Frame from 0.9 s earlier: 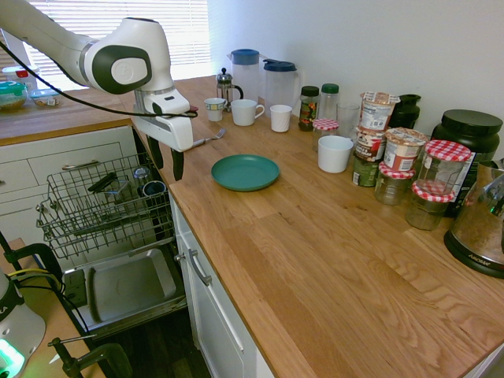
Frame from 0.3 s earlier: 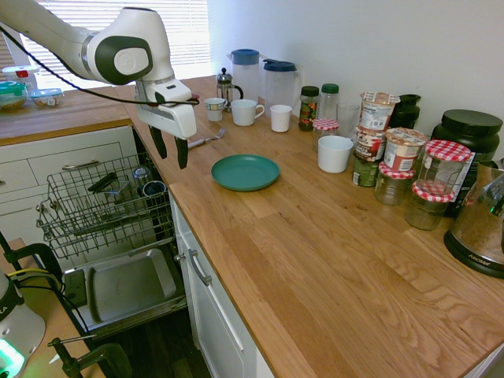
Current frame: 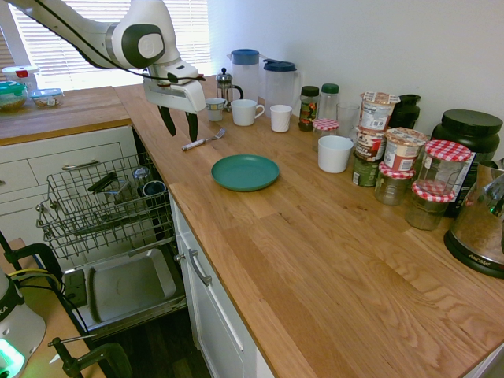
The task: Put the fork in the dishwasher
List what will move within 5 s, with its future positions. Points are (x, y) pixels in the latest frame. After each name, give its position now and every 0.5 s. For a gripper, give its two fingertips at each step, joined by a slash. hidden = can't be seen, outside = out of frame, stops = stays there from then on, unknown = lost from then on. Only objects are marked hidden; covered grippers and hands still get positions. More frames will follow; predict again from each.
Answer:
silver fork with white handle: (204, 140) (204, 140) (204, 140) (204, 140) (204, 140) (204, 140) (206, 141) (210, 141) (191, 125) (165, 128) (139, 130)
gripper: (193, 143)/(174, 137) (202, 134)/(184, 129) (208, 137)/(190, 133) (213, 144)/(196, 139) (213, 144)/(196, 139) (212, 144)/(198, 139) (210, 143)/(204, 141) (212, 141)/(211, 141) (191, 125)/(190, 124) (152, 125)/(151, 125) (138, 131)/(138, 131)

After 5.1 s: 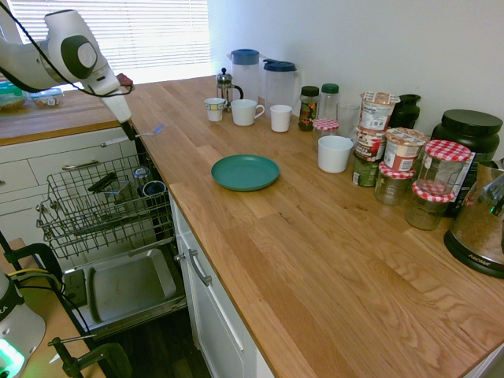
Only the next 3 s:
silver fork with white handle: (132, 137) (99, 171) (99, 192) (105, 209) (105, 218) (107, 224) (108, 228)
gripper: (133, 135)/(133, 135) (96, 170)/(96, 169) (97, 189)/(97, 188) (102, 208)/(102, 207) (101, 214)/(101, 213) (103, 216)/(102, 213) (104, 199)/(100, 190)

